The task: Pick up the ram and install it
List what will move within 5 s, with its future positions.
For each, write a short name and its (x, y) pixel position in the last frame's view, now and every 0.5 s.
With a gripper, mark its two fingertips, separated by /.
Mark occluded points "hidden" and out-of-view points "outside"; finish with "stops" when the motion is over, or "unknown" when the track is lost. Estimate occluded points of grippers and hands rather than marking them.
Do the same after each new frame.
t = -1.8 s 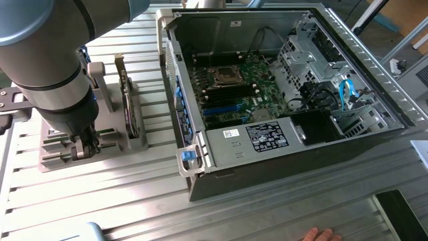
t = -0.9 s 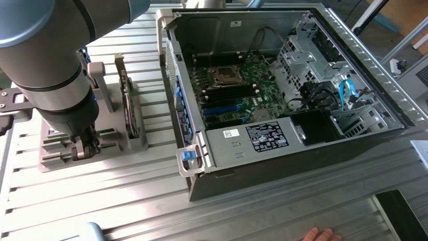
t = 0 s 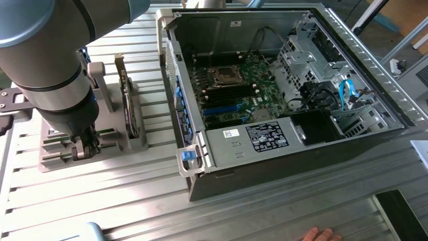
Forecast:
black robot gripper: (94, 155)/(92, 148) (94, 154)/(92, 148) (94, 154)/(93, 149) (94, 153)/(93, 149) (94, 152)/(93, 149) (93, 151)/(93, 148) (92, 150)/(92, 147) (92, 149)/(91, 146) (91, 148)/(91, 145) stops

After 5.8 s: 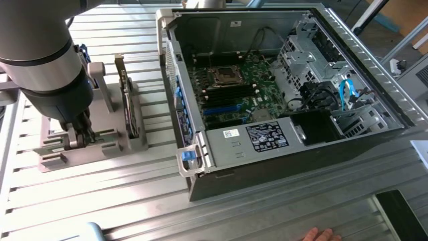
green RAM stick: (74, 145) (73, 144) (73, 143) (72, 142) (71, 141) (70, 139) (69, 138) (68, 136) (67, 135) (65, 133) (64, 130)
black robot gripper: (89, 143)/(88, 140) (89, 142)/(88, 138) (88, 141)/(88, 137) (88, 140)/(87, 137) (87, 139)/(87, 135) (87, 137)/(86, 134) (86, 136)/(85, 133) (85, 134)/(84, 131) (84, 132)/(83, 129) (83, 130)/(82, 127) (81, 127)/(80, 124)

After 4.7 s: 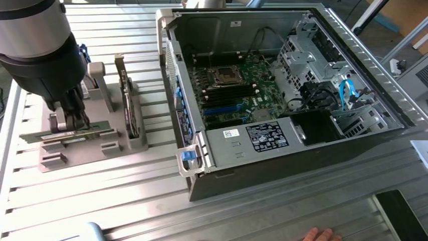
green RAM stick: (65, 132) (63, 129) (60, 126) (58, 122) (56, 119) (54, 117) (51, 114) (49, 112) (48, 110) (46, 108) (44, 106)
black robot gripper: (82, 129)/(82, 126) (80, 126)/(80, 123) (78, 123)/(78, 119) (77, 120)/(76, 116) (75, 116)/(74, 112) (73, 114)/(72, 110) (72, 111)/(71, 107) (70, 109)/(69, 105) (69, 107)/(68, 103) (68, 105)/(67, 101) (66, 102)/(65, 98)

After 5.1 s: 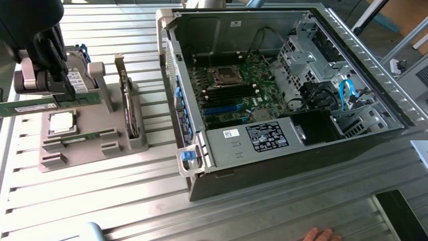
green RAM stick: (44, 105) (49, 104) (53, 104) (58, 103) (62, 103) (71, 102) (77, 101) (79, 100) (78, 98) (81, 98) (84, 97)
black robot gripper: (66, 101)/(65, 97) (70, 100)/(69, 96) (74, 100)/(73, 96) (78, 99)/(78, 95) (83, 99)/(82, 95) (90, 98)/(90, 94) (97, 97)/(96, 93) (98, 96)/(98, 92) (98, 94)/(97, 90) (101, 94)/(100, 90) (104, 93)/(103, 89)

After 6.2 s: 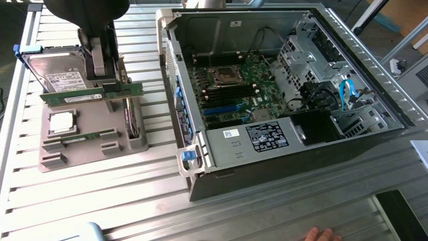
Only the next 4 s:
green RAM stick: (92, 95) (97, 94) (103, 94) (108, 93) (113, 93) (119, 92) (126, 92) (133, 92) (139, 92)
black robot gripper: (112, 91)/(111, 87) (117, 91)/(116, 87) (123, 90)/(122, 86) (128, 90)/(128, 86) (134, 90)/(133, 86) (139, 89)/(139, 85) (146, 89)/(145, 85) (153, 88)/(152, 84) (159, 88)/(158, 84)

